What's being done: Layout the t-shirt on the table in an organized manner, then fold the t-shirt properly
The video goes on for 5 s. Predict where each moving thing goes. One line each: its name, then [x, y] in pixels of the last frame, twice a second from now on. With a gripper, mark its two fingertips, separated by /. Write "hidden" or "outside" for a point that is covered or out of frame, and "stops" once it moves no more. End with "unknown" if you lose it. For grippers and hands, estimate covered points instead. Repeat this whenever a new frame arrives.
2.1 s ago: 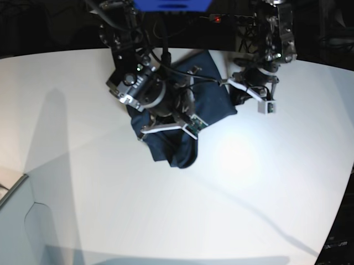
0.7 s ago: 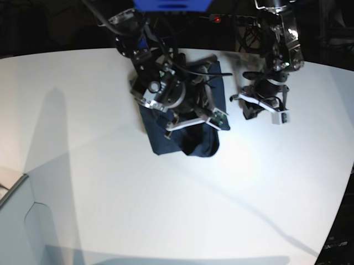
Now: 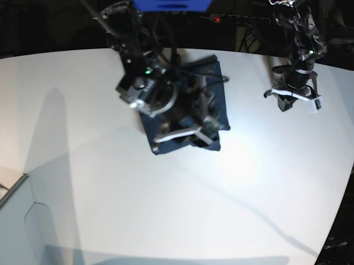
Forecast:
dark navy t-shirt: [185, 105] [185, 105] [185, 105] [186, 104] [186, 104] [186, 104] [180, 110] [162, 115] [138, 116] [125, 108] [126, 103]
robot's left gripper: [283, 109]/[283, 109] [286, 110]/[286, 110] [287, 111]/[287, 111] [285, 111]/[268, 116] [234, 107]/[216, 110] [228, 106]/[211, 110] [214, 112]/[212, 113] [192, 134]/[190, 133] [147, 151]/[146, 148] [126, 143]/[124, 140] [127, 132]/[127, 129]
robot's right gripper: [212, 118]/[200, 133] [178, 102]/[165, 115] [212, 53]/[206, 69] [171, 102]/[160, 117] [162, 108]/[150, 122] [162, 107]/[150, 120] [147, 113]/[134, 126] [90, 127]/[74, 134] [63, 114]/[48, 118] [64, 101]/[49, 103] [62, 102]/[61, 102]

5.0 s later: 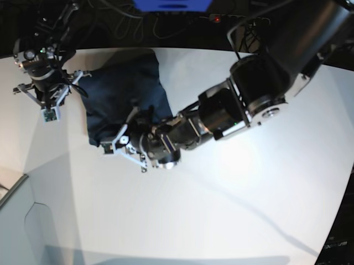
robot's left gripper: [127, 132]/[127, 129] [132, 153]/[129, 124] [137, 194]/[122, 166] [202, 190]/[179, 170] [265, 143]/[237, 130] [281, 112]/[254, 103] [277, 82]/[251, 73] [261, 57]/[258, 56] [252, 33]/[252, 33] [246, 13]/[246, 13] [224, 5]/[224, 5]
robot's right gripper: [62, 102]/[61, 102] [75, 98]/[74, 98] [74, 89]/[73, 89] [89, 91]/[88, 91] [103, 82]/[102, 82] [107, 78]/[106, 78] [76, 89]/[75, 89] [93, 68]/[92, 68] [61, 65]/[60, 65] [66, 26]/[65, 26] [120, 9]/[119, 9]

